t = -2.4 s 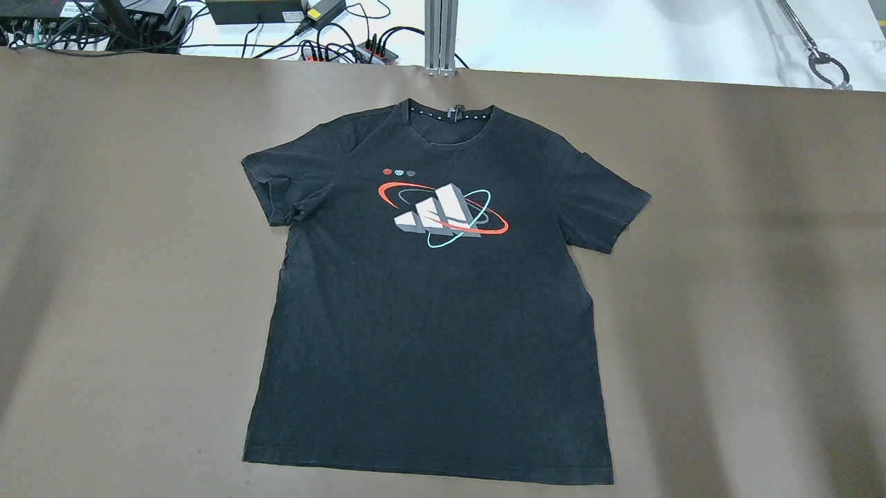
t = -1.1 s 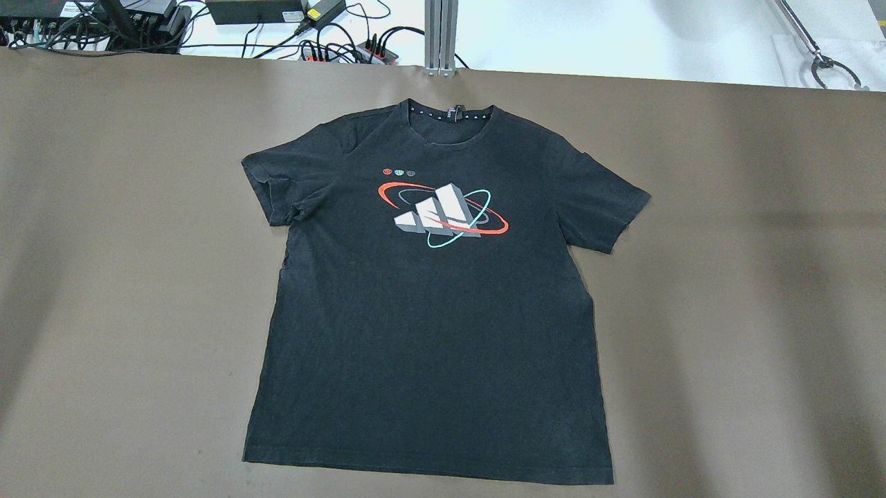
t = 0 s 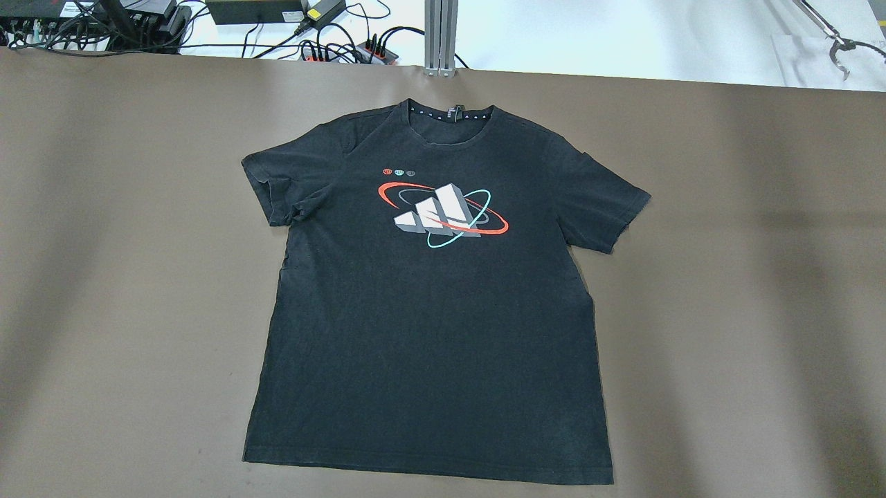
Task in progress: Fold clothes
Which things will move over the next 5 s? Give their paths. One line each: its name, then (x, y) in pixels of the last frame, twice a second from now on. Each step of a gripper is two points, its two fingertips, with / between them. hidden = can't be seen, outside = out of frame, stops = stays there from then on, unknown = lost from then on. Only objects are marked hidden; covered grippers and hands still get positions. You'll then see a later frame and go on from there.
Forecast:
robot's left gripper: outside outside outside/(16, 84) (102, 94)/(143, 115) (201, 137)/(237, 151) (238, 148)/(271, 161) (250, 153)/(266, 159) (249, 155)/(258, 158) (248, 155)/(258, 159) (253, 154)/(253, 155) (279, 129)/(280, 129)
robot's right gripper: outside outside outside (835, 188)/outside (734, 214)/(783, 209) (717, 223)/(765, 218) stops

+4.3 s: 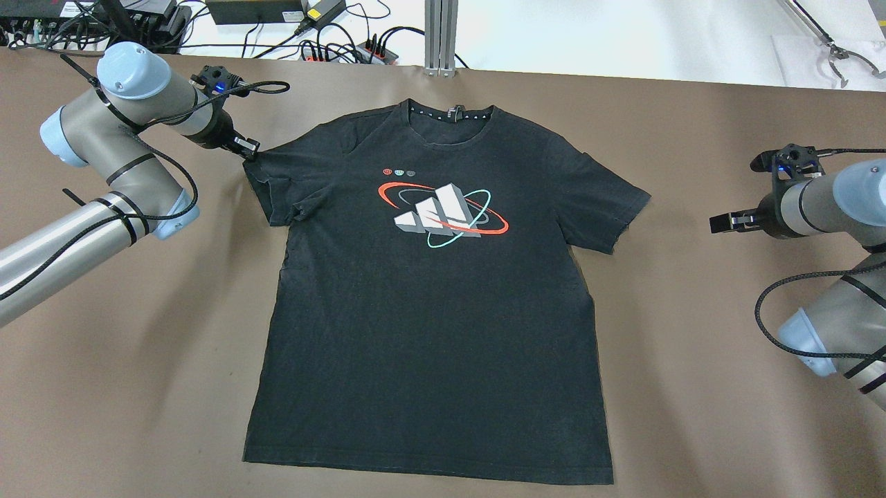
robot's left gripper: (250, 156)/(256, 158) (264, 141)/(264, 141) (316, 111)/(316, 111) (382, 132)/(383, 132) (404, 158)/(405, 158) (407, 146)/(408, 146) (403, 143)/(405, 143) (396, 143)/(437, 139) (394, 148)/(439, 144) stops
robot's right gripper: (717, 227)/(764, 222) (717, 227)/(764, 222) (716, 227)/(763, 222) (715, 227)/(763, 222) (715, 228)/(763, 223) (709, 225)/(756, 221) (706, 224)/(753, 219) (689, 210)/(734, 207) (650, 191)/(691, 194) (627, 183)/(666, 186) (638, 192)/(663, 193)

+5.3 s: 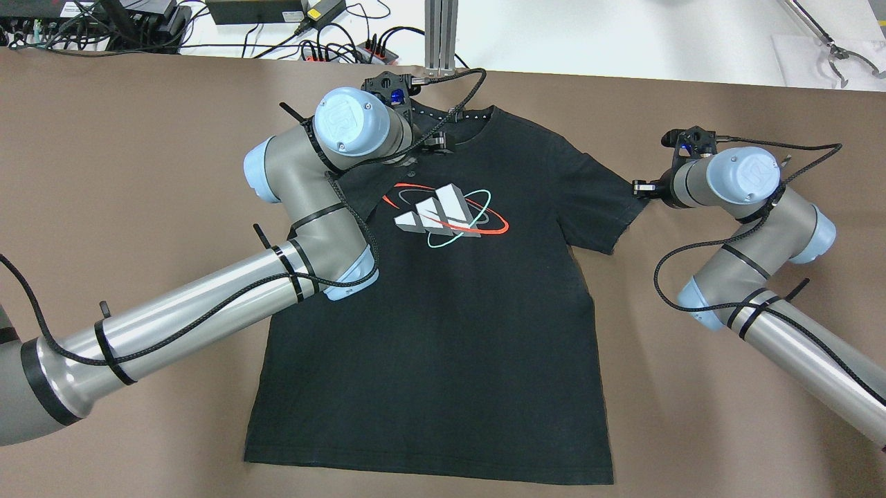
robot's left gripper: (399, 153)/(443, 149) (400, 153)/(444, 149) (399, 152)/(443, 148) (388, 150)/(432, 147) (374, 144)/(418, 142) (372, 138)/(415, 135) (377, 135)/(421, 129) (337, 189)/(380, 181) (299, 282)/(341, 270) (245, 384)/(289, 371) (230, 457)/(275, 443)
robot's right gripper: (640, 194)/(659, 195) (640, 191)/(641, 191) (627, 180)/(628, 180) (551, 157)/(552, 157) (498, 149)/(498, 150) (485, 141)/(487, 142) (479, 145)/(513, 157) (501, 230)/(545, 247) (532, 294)/(574, 323) (558, 358)/(597, 389) (586, 401)/(623, 430)

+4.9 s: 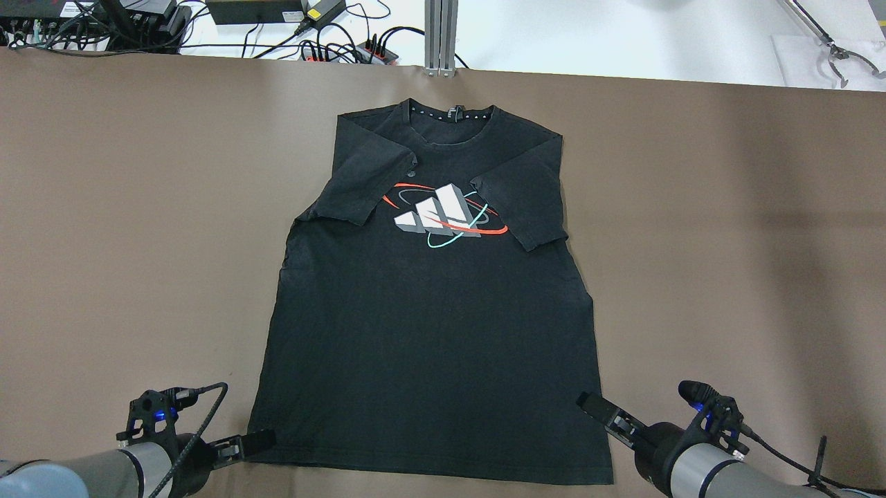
robot's left gripper: (231, 449)/(276, 436) (233, 461)/(275, 448) (245, 456)/(271, 449) (246, 456)/(268, 449) (251, 452)/(258, 450) (257, 451)/(259, 451) (259, 452)/(260, 451) (258, 451)/(260, 451) (259, 451)/(260, 451) (262, 448)/(263, 448) (262, 394)/(264, 394)
robot's right gripper: (583, 398)/(621, 428) (587, 403)/(625, 432) (587, 403)/(624, 432) (587, 403)/(624, 433) (588, 404)/(625, 433) (609, 422)/(649, 449) (604, 451)/(641, 475) (596, 460)/(622, 477) (601, 465)/(609, 470) (605, 464)/(606, 465) (610, 426)/(611, 427)

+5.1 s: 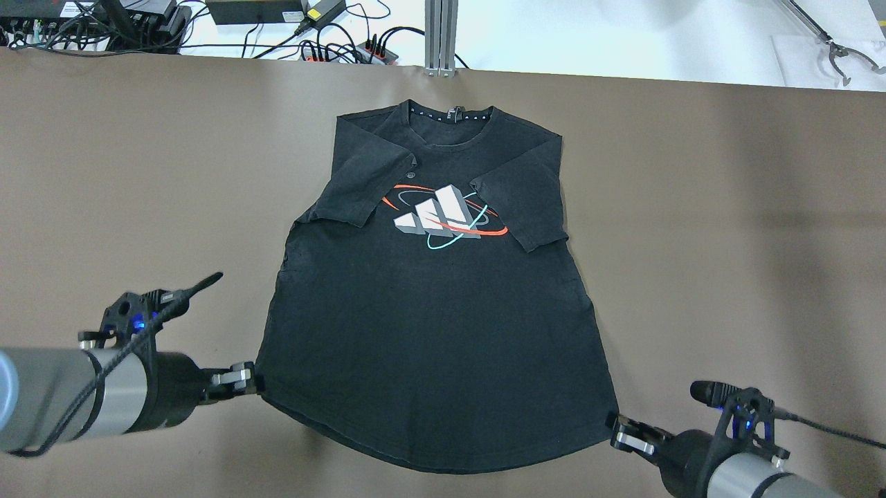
black printed T-shirt: (442, 296) (445, 293) (443, 340) (436, 388) (449, 383) (447, 328) (444, 308) stops
robot's left gripper: (264, 364)/(266, 364) (276, 365)/(278, 365) (222, 491)/(224, 492) (252, 401)/(254, 401) (288, 258)/(290, 258) (304, 187)/(306, 186) (332, 153)/(333, 153) (341, 168)/(342, 167) (330, 162)/(353, 160) (276, 200)/(320, 202) (257, 289)/(298, 297)
robot's right gripper: (612, 404)/(613, 404) (605, 438)/(607, 438) outside outside (676, 404)/(678, 405) (671, 336)/(673, 336) (663, 307)/(665, 307) (644, 301)/(652, 304) (632, 281)/(679, 291) (626, 283)/(681, 292) (625, 284)/(680, 292)

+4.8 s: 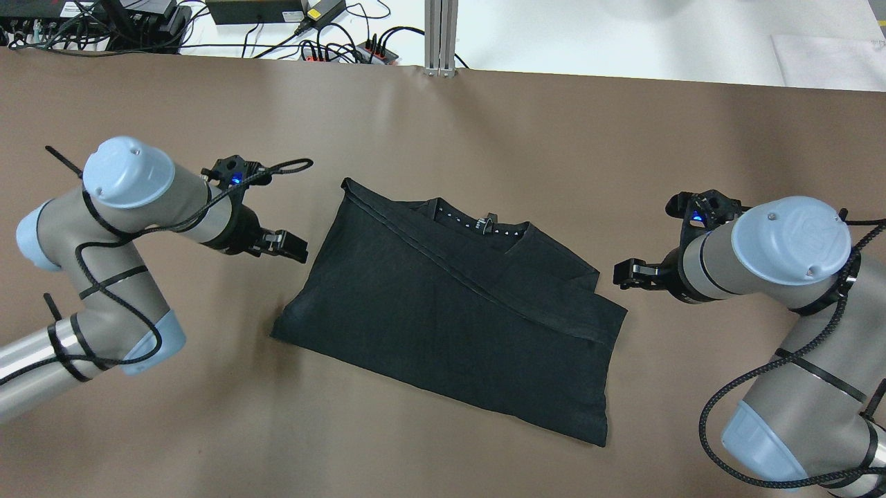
black printed T-shirt: (448, 310) (448, 310) (448, 310) (448, 310) (441, 302) (430, 285) (425, 270) (420, 255) stops
metal reacher tongs: hidden hidden hidden (846, 10) (838, 17) (839, 18) (835, 22) (831, 25) stops
robot's left gripper: (264, 254)/(305, 260) (257, 316)/(294, 326) (277, 335)/(294, 340) (288, 334)/(290, 334) (265, 278)/(267, 278) (293, 173)/(294, 173) (340, 124)/(342, 125) (340, 111)/(353, 115) (304, 102)/(344, 114) (300, 106)/(339, 118) (299, 107)/(339, 119)
robot's right gripper: (625, 284)/(680, 293) (624, 283)/(679, 292) (625, 283)/(680, 292) (625, 284)/(680, 292) (624, 284)/(679, 293) (624, 284)/(679, 293) (622, 286)/(676, 295) (614, 290)/(668, 298) (579, 286)/(627, 305) (540, 289)/(576, 320) (515, 303)/(543, 333)

